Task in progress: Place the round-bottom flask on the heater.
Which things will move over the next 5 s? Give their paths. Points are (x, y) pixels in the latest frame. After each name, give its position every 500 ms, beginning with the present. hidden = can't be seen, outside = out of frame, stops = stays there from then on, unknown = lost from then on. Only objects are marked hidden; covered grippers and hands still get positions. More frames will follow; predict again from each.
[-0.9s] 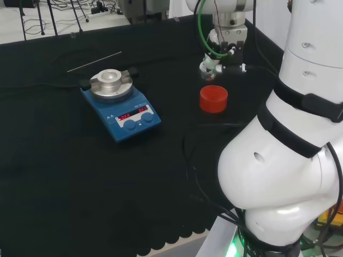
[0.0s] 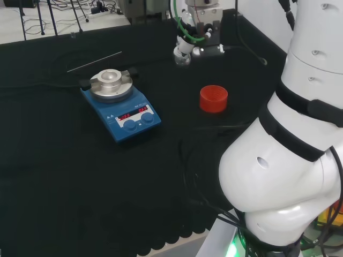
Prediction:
round-bottom glass flask: (183, 52) (159, 48) (136, 49) (119, 54) (111, 59) (108, 65) (109, 68) (109, 67) stops
robot's hand: (186, 49) (161, 43) (136, 45) (119, 50) (113, 55) (109, 60) (109, 63) (112, 63) (111, 61) (113, 62) (109, 55)

